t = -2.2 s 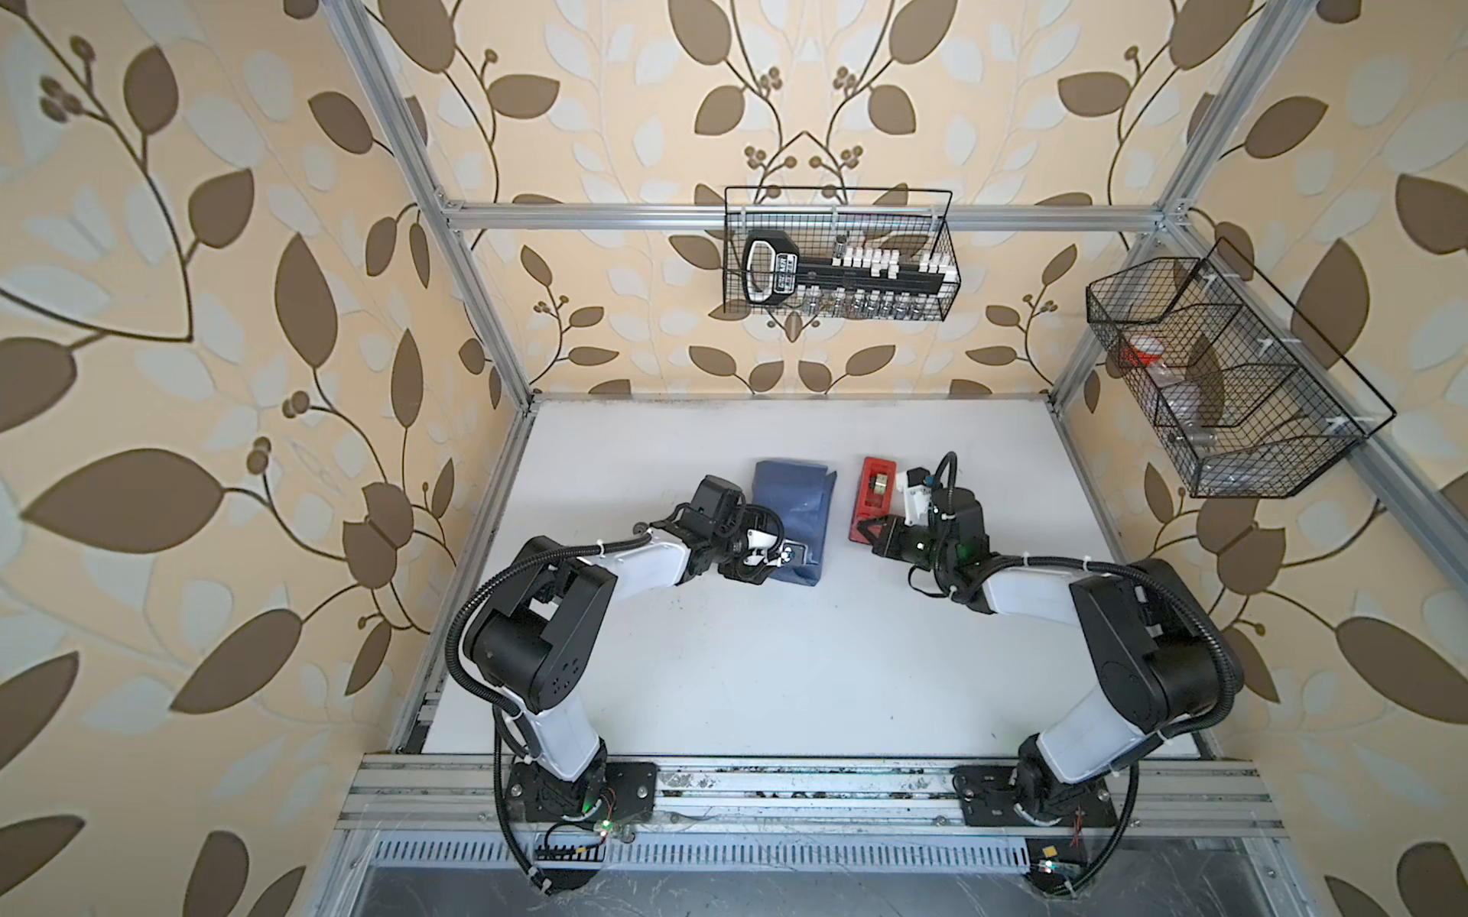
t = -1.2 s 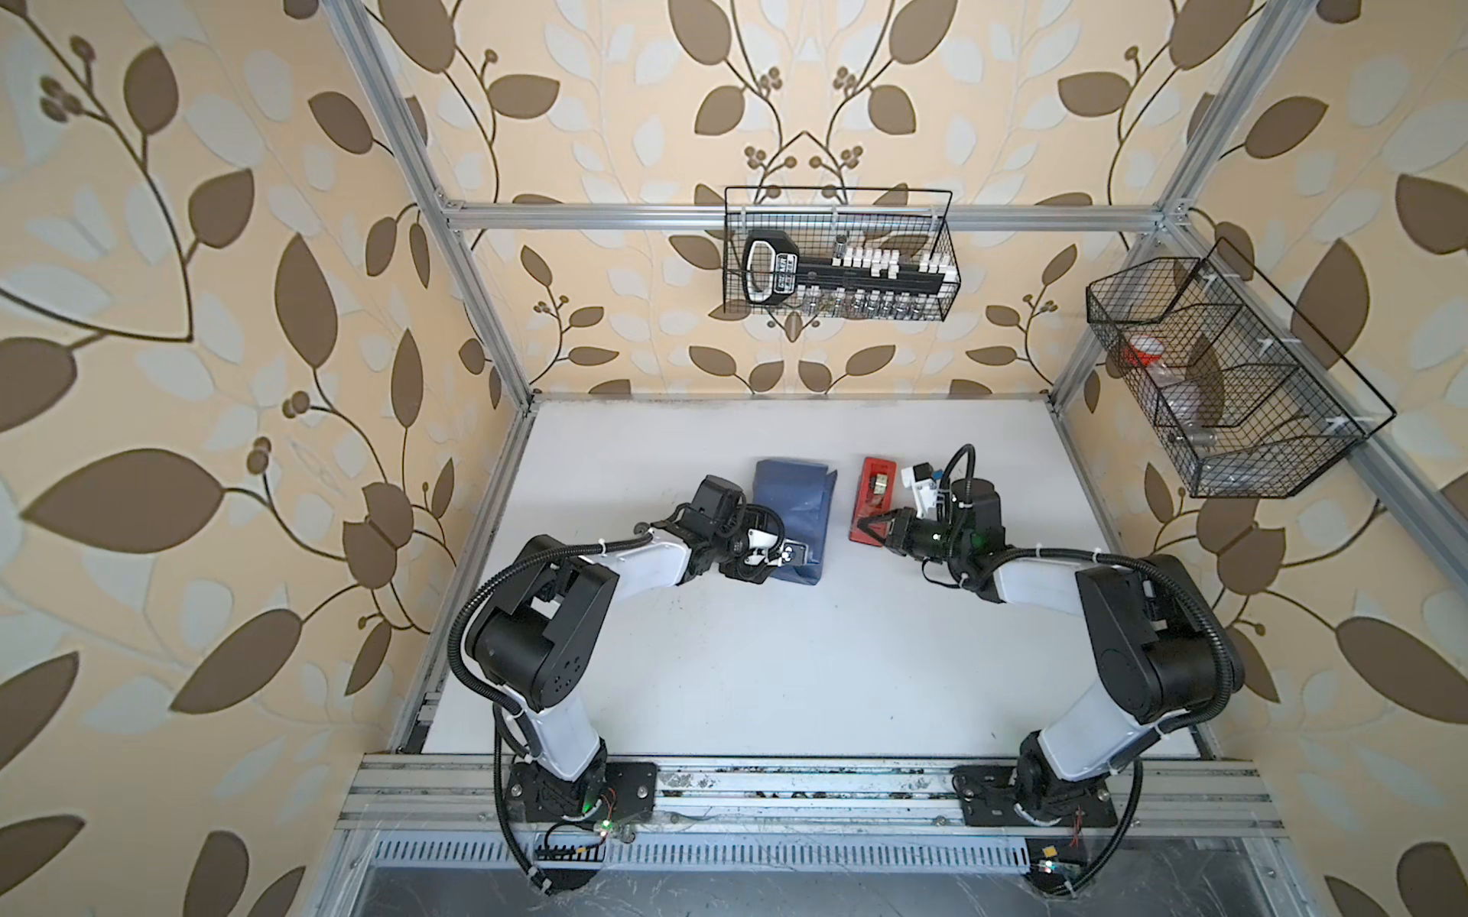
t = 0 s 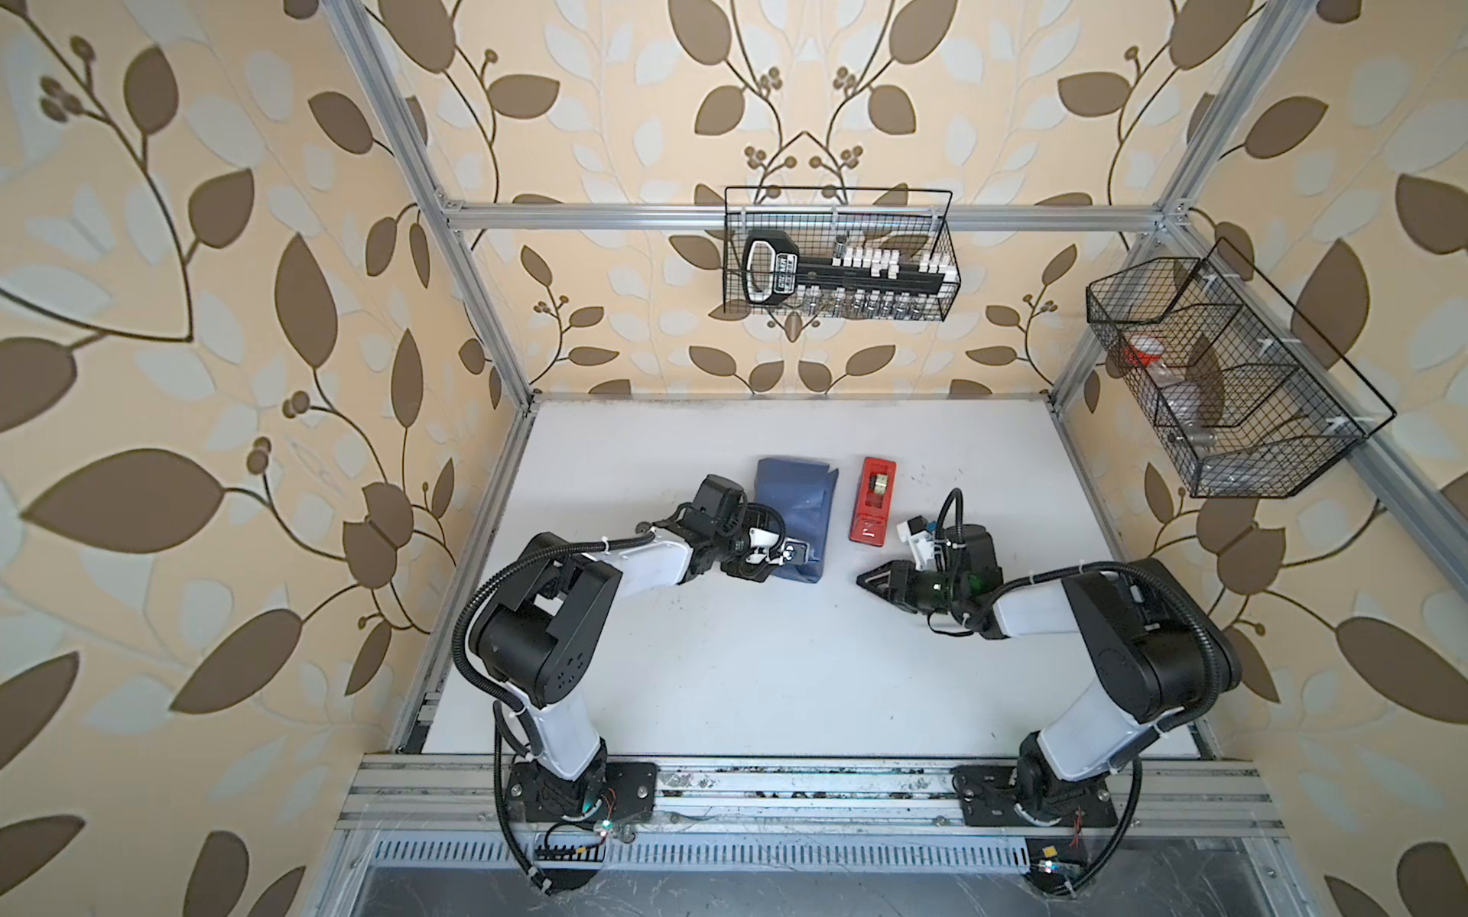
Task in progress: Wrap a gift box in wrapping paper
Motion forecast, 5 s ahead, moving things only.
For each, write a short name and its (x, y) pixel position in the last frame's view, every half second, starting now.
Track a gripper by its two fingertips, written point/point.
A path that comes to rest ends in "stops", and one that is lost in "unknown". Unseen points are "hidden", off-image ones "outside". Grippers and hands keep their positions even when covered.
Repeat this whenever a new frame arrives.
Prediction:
robot's right gripper: (859, 580)/(869, 586) (874, 548)/(893, 554) (862, 536)/(878, 542) (857, 534)/(872, 539) (854, 532)/(866, 537) (853, 532)/(863, 534) (859, 538)/(867, 540) (855, 535)/(862, 537) (857, 530)/(858, 530) (859, 540)/(859, 540) (859, 511)/(859, 512)

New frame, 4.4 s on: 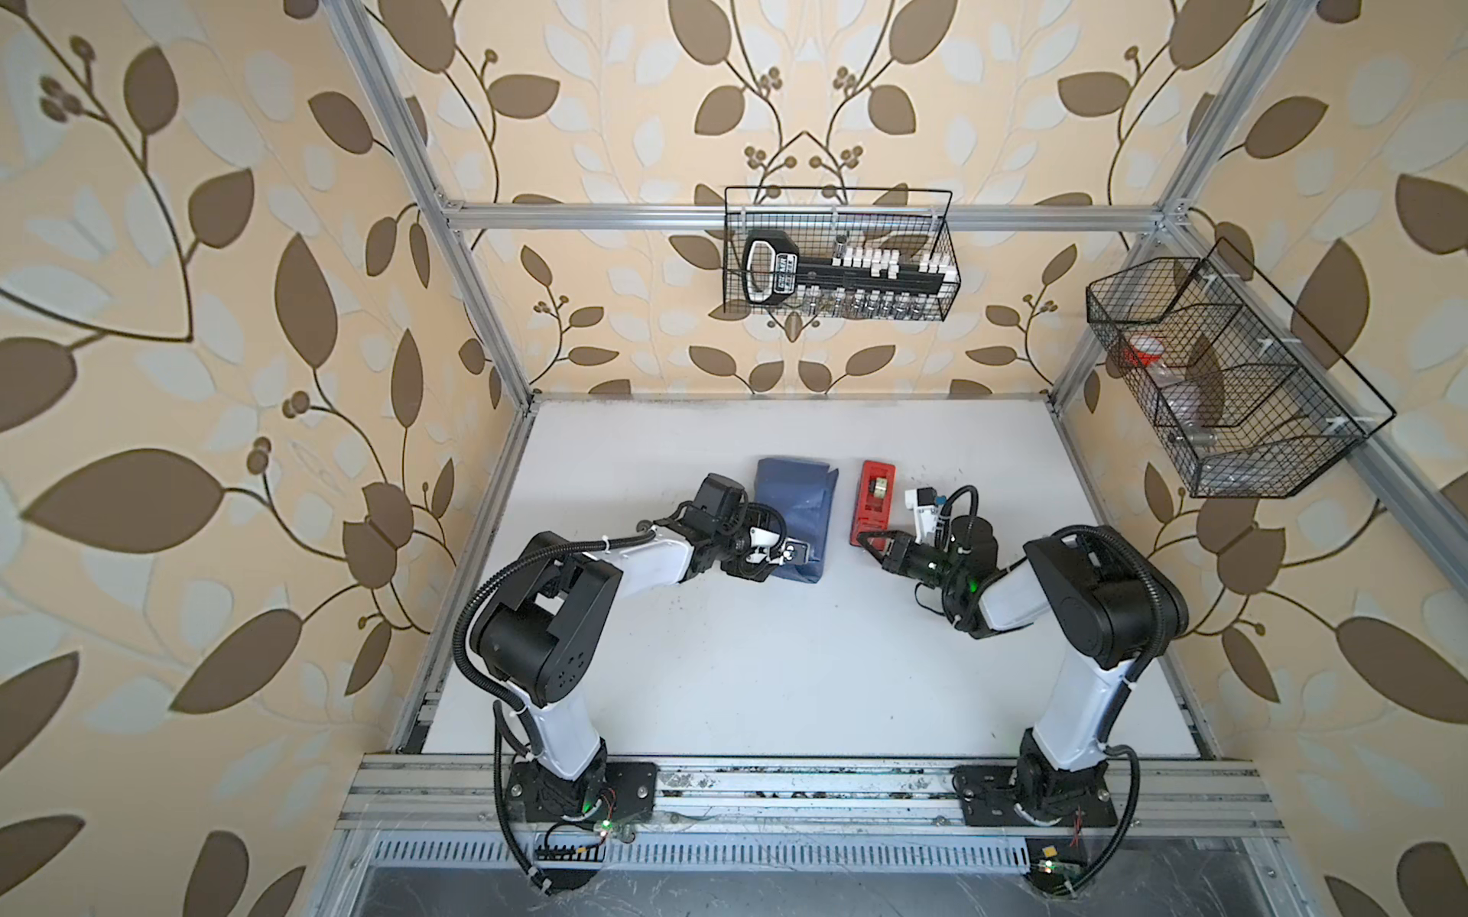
robot's right gripper: (859, 537)/(859, 537) (859, 524)/(860, 524) (856, 505)/(856, 505) (862, 486)/(862, 486) (859, 489)/(859, 489) (851, 571)/(852, 571) (850, 559)/(850, 559) (854, 581)/(854, 581) (816, 570)/(816, 569) (786, 574)/(786, 574) (789, 574)/(789, 573)

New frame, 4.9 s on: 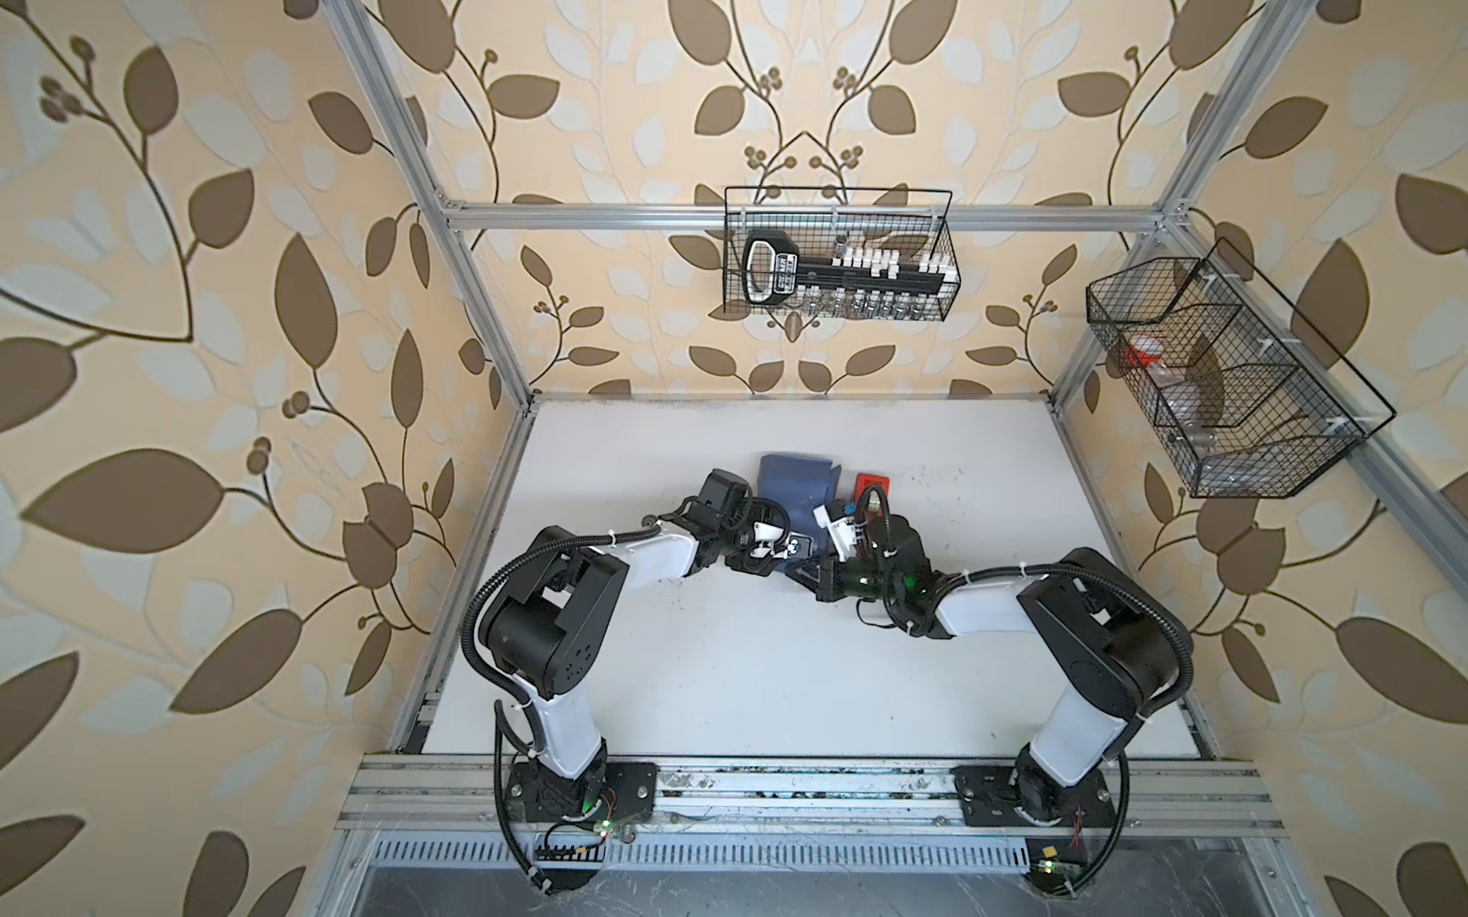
robot's right gripper: (787, 570)/(787, 570) (805, 561)/(805, 561) (798, 539)/(798, 539) (781, 565)/(781, 565) (782, 573)/(782, 573) (781, 577)/(788, 578) (782, 569)/(782, 569) (780, 562)/(786, 566) (779, 570)/(793, 579) (780, 579)/(799, 591) (805, 573)/(821, 581)

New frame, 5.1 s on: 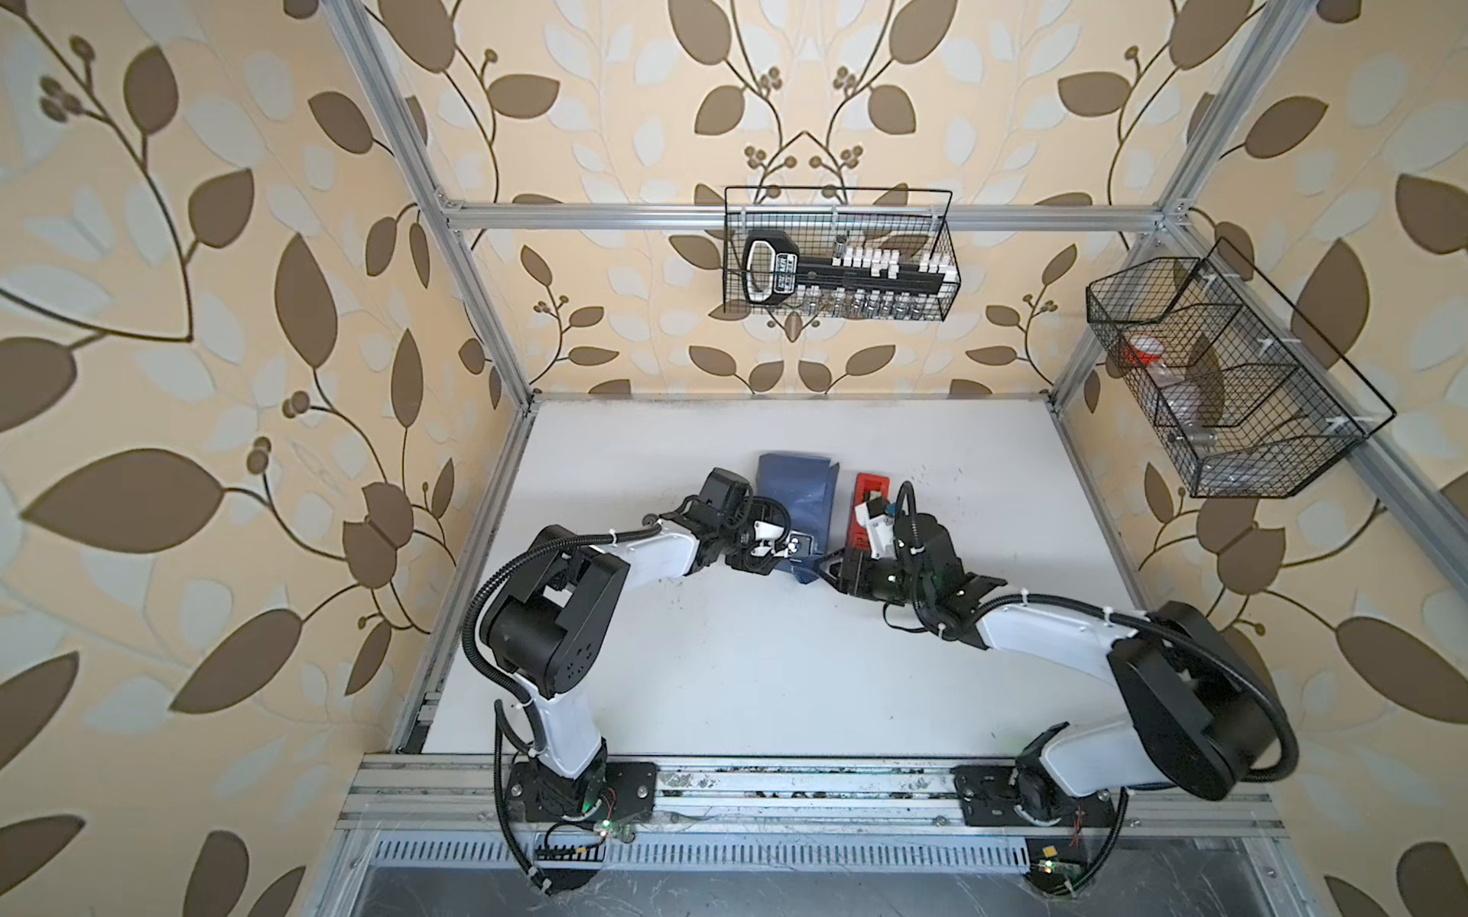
robot's right gripper: (813, 567)/(829, 571) (811, 609)/(830, 588) (804, 591)/(817, 577) (805, 584)/(821, 567) (802, 583)/(831, 558) (797, 605)/(813, 592) (786, 583)/(798, 584) (785, 577)/(792, 582) (782, 570)/(783, 571) (782, 555)/(782, 555) (777, 582)/(778, 582)

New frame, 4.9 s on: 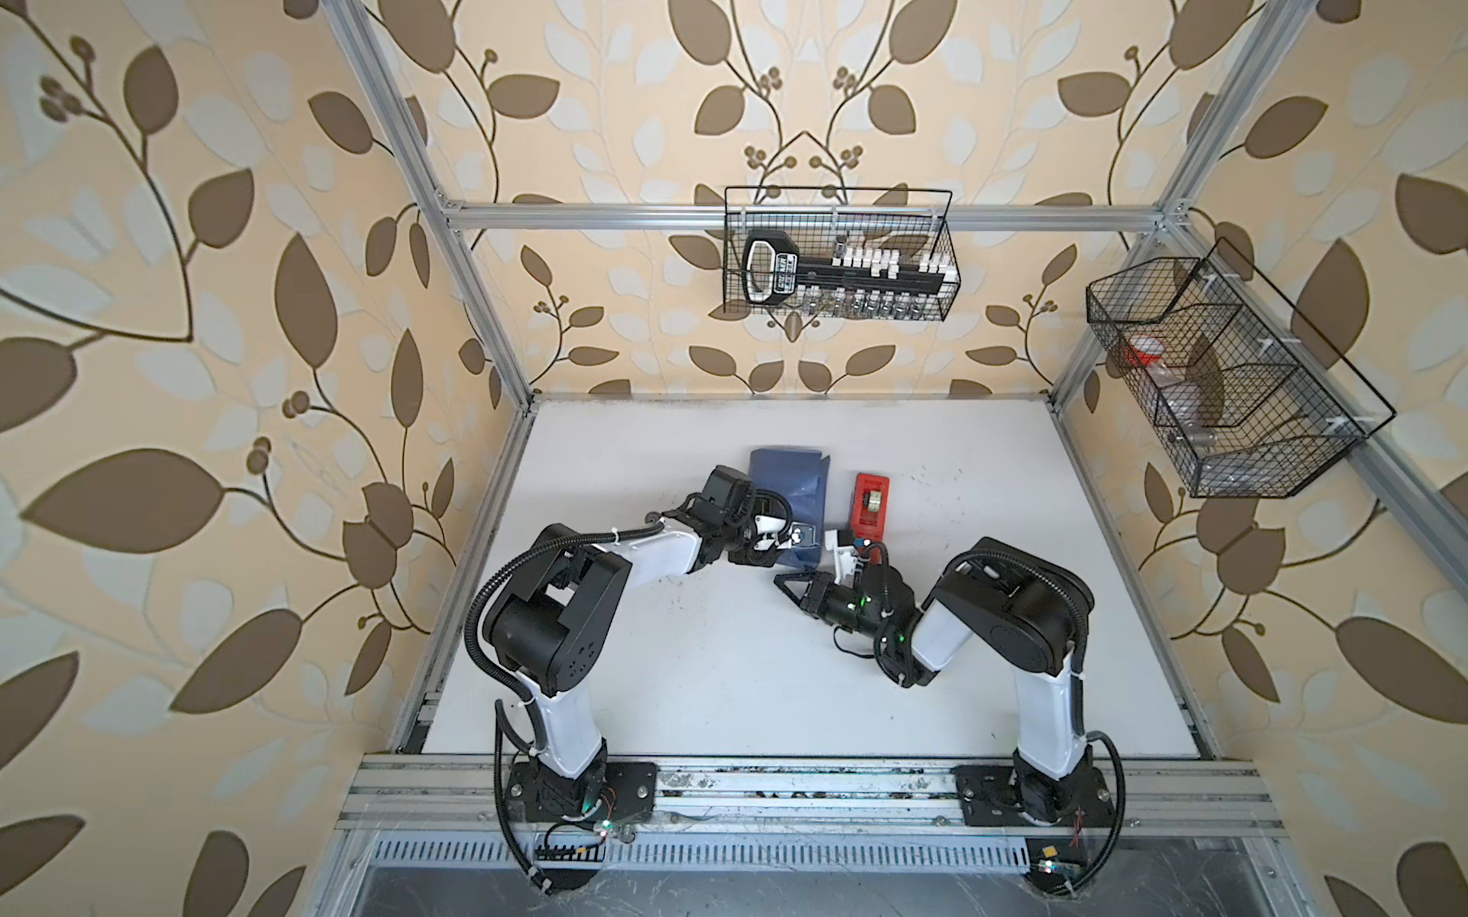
robot's left gripper: (781, 515)/(779, 552) (781, 515)/(780, 552) (781, 515)/(780, 551) (781, 515)/(780, 552) (781, 515)/(780, 551) (781, 515)/(780, 551) (784, 514)/(782, 550) (784, 513)/(781, 552) (774, 528)/(771, 571) (741, 468)/(766, 497) (750, 494)/(772, 508)
robot's right gripper: (776, 580)/(777, 580) (779, 575)/(780, 575) (793, 572)/(805, 580) (803, 579)/(809, 581) (786, 555)/(787, 555) (787, 553)/(787, 553) (792, 554)/(793, 554) (822, 560)/(842, 555) (807, 569)/(838, 551) (795, 562)/(825, 545) (800, 558)/(820, 545)

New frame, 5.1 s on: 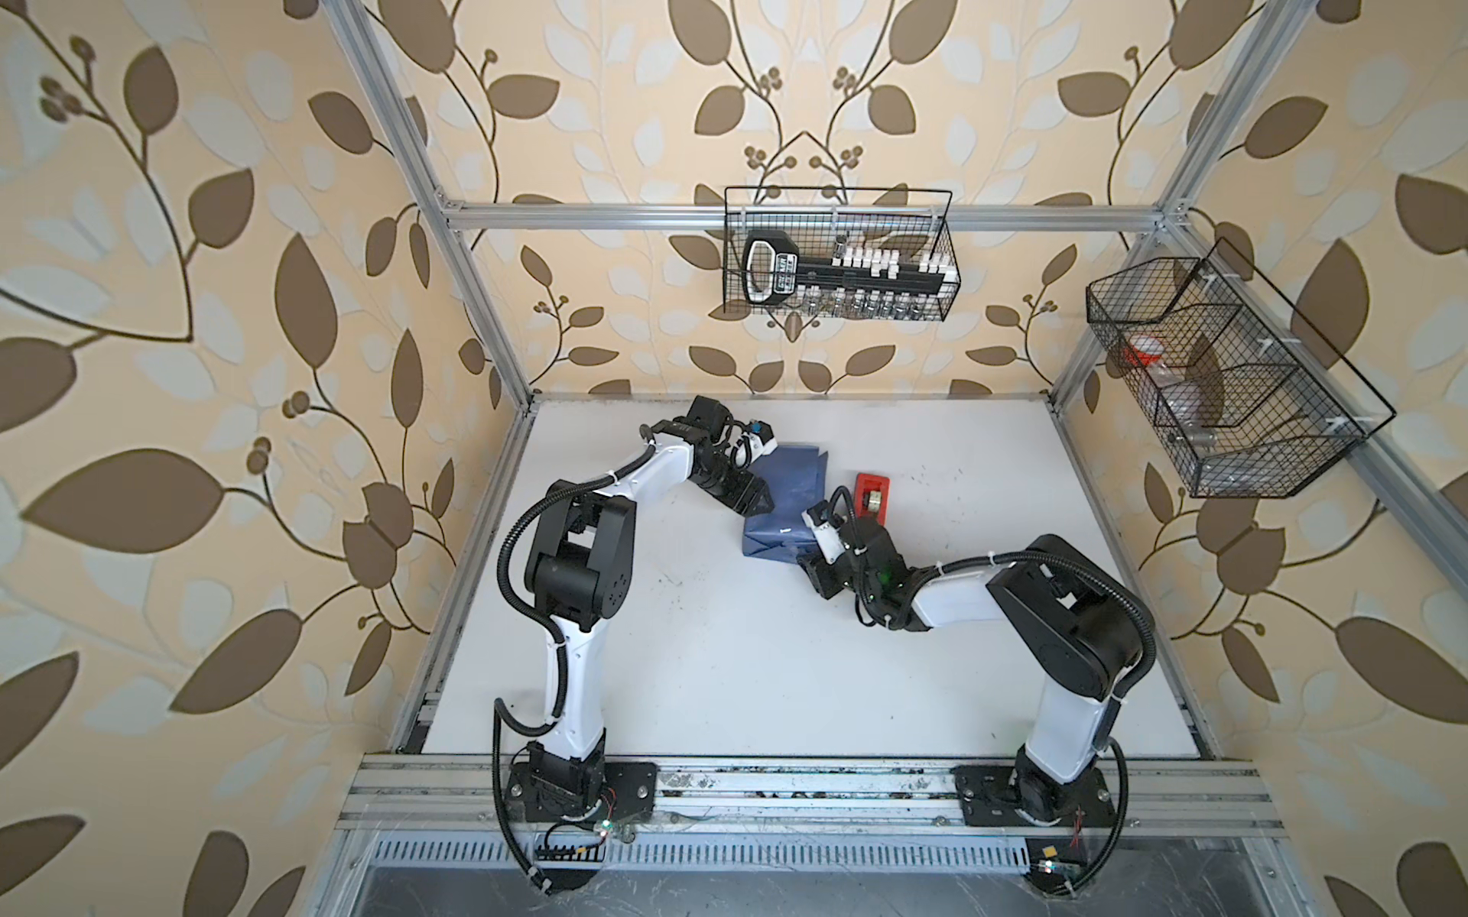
blue wrapped gift box: (784, 502) (782, 500) (782, 500) (778, 500) (773, 500) (771, 463) (773, 511) (767, 527) stops
robot's left gripper: (750, 494)/(772, 508) (748, 495)/(771, 508) (736, 490)/(767, 504) (716, 475)/(727, 475) (736, 499)/(740, 498) (737, 470)/(742, 468) (728, 502)/(735, 502) (708, 524)/(731, 523) (650, 465)/(680, 464) (714, 483)/(703, 547) (708, 498)/(690, 560)
robot's right gripper: (799, 559)/(820, 545) (797, 559)/(815, 548) (807, 536)/(835, 517) (827, 477)/(832, 476) (812, 502)/(818, 500) (803, 458)/(811, 454) (809, 535)/(817, 529) (814, 549)/(827, 538) (842, 509)/(855, 499) (767, 481)/(781, 470) (749, 533)/(770, 503)

